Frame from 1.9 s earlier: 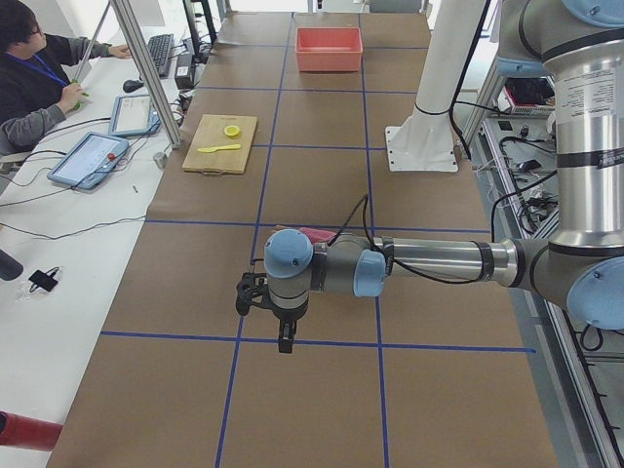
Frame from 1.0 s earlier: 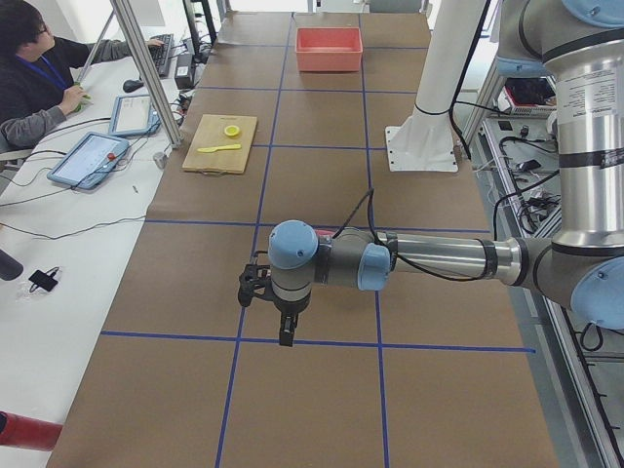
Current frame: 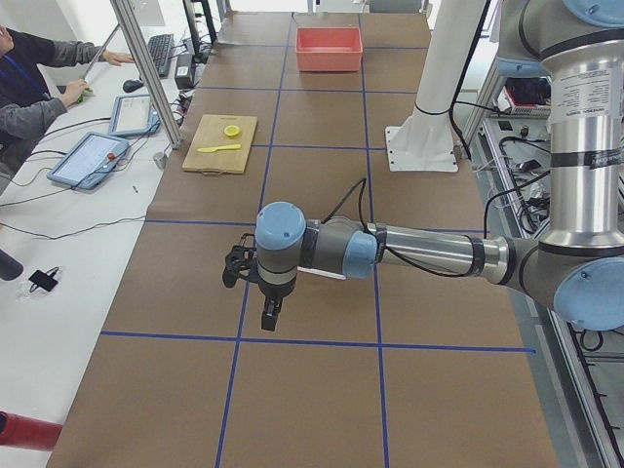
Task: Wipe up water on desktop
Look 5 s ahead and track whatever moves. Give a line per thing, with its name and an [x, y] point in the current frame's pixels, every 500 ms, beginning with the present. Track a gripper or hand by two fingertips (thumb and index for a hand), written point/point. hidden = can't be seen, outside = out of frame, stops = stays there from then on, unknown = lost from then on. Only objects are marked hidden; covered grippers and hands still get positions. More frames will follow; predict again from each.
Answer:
hand on the left: [84, 83]/[92, 89] [91, 79]/[99, 84] [96, 75]/[104, 81] [99, 71]/[108, 79] [81, 91]/[88, 98] [53, 121]/[59, 127] [25, 150]/[29, 156] [20, 154]/[25, 160] stops
hand on the right: [120, 64]/[135, 59] [117, 64]/[132, 59] [112, 62]/[126, 56] [105, 59]/[117, 52] [94, 69]/[104, 63] [81, 84]/[90, 80] [68, 99]/[76, 98] outside outside outside outside
robot's left gripper: [271, 325]/[280, 291] [236, 300]/[254, 269] [240, 288]/[259, 259] [279, 277]/[291, 249] [293, 256]/[302, 231] [297, 243]/[303, 226] [300, 239]/[302, 233] [299, 240]/[301, 234] [296, 243]/[299, 233] stops
robot's right gripper: [325, 1]/outside [323, 1]/outside [316, 5]/outside [314, 21]/[314, 13] [316, 29]/[317, 20] stops

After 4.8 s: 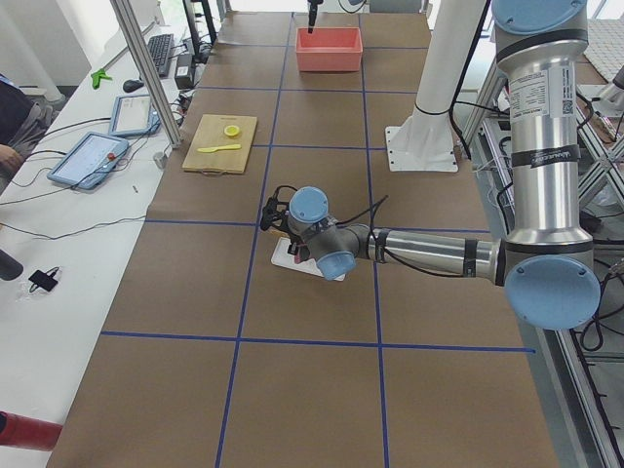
pink and grey cloth: [309, 247] [309, 247] [309, 246] [305, 244] [302, 241] [288, 218] [268, 182] [255, 161] hidden hidden hidden
robot's left gripper: [294, 244]/[297, 234] [295, 243]/[297, 234] [295, 243]/[297, 236] [295, 241]/[297, 235] [295, 235]/[295, 234] [276, 203]/[276, 203] [256, 161]/[256, 160] [257, 123]/[257, 123] [283, 99]/[282, 99] [301, 89]/[301, 89] [304, 95]/[299, 88]
robot's right gripper: [316, 30]/[317, 22] [316, 30]/[317, 22] [316, 31]/[317, 22] [317, 31]/[317, 22] [316, 31]/[316, 22] [308, 38]/[306, 30] [306, 65]/[298, 56] [320, 92]/[310, 81] [319, 109]/[309, 96] [315, 112]/[308, 101] [311, 107]/[310, 106]

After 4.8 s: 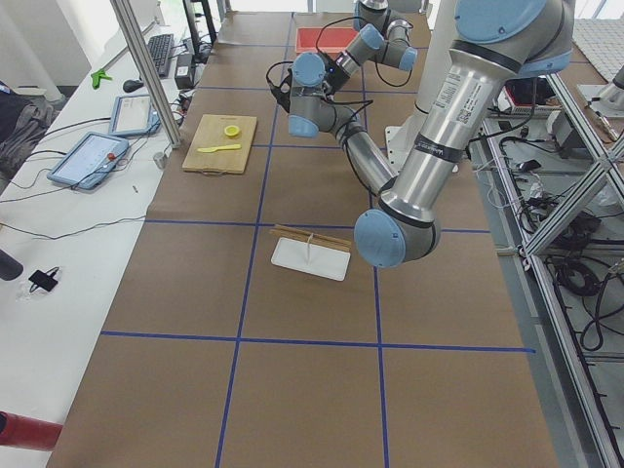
pink and grey cloth: hidden hidden hidden [307, 84] [313, 83] [313, 94] [311, 114] [308, 133] [311, 126] [318, 102] [320, 96]
robot's left gripper: [304, 92]/[302, 90] [297, 109]/[288, 94] [273, 167]/[266, 139] [260, 253]/[265, 223] [258, 311]/[268, 281] [262, 335]/[273, 302] [265, 340]/[275, 307] [265, 341]/[275, 308] [268, 343]/[278, 310] [274, 346]/[283, 312] [274, 347]/[284, 313]
robot's right gripper: [312, 110]/[309, 105] [311, 101]/[311, 100] [311, 89]/[311, 89] [315, 80]/[315, 79] [325, 75]/[324, 74] [325, 77]/[325, 76] [320, 92]/[320, 92] [319, 126]/[319, 125] [324, 129]/[324, 128] [333, 87]/[333, 86] [333, 87]/[333, 86]

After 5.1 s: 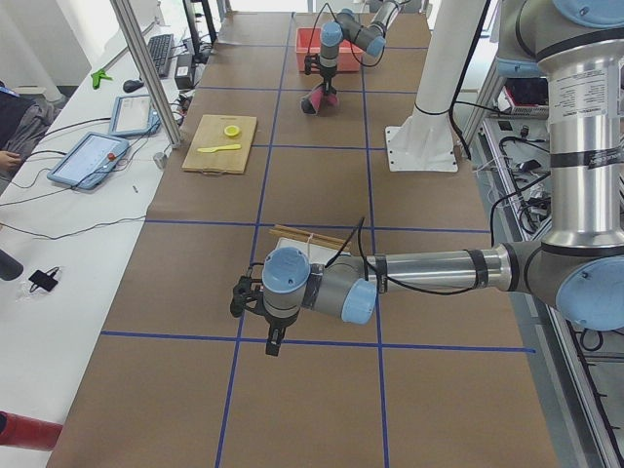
pink and grey cloth: [319, 99] [314, 93] [311, 85] [322, 49] [332, 22] [338, 36] [342, 47] stops
hand on the left: [19, 155]/[21, 161] [20, 156]/[22, 162] [20, 157]/[23, 163] [18, 154]/[22, 160] [17, 151]/[21, 157] [20, 146]/[23, 153] [29, 132]/[33, 139] [62, 88]/[71, 94] [97, 74]/[108, 79] [104, 71]/[116, 75] [103, 71]/[115, 75]
robot's left gripper: [274, 347]/[284, 313] [277, 349]/[285, 315] [282, 350]/[290, 315] [284, 350]/[292, 316] [287, 350]/[294, 315] [286, 348]/[294, 314] [287, 349]/[294, 314] [287, 349]/[295, 315] [287, 350]/[295, 316] [289, 352]/[297, 318] [293, 358]/[300, 323]
robot's right gripper: [332, 93]/[332, 92] [330, 118]/[330, 118] [322, 77]/[322, 76] [325, 35]/[325, 35] [343, 11]/[343, 10] [350, 13]/[348, 9] [349, 10]/[345, 0] outside outside [329, 2]/outside [329, 3]/outside

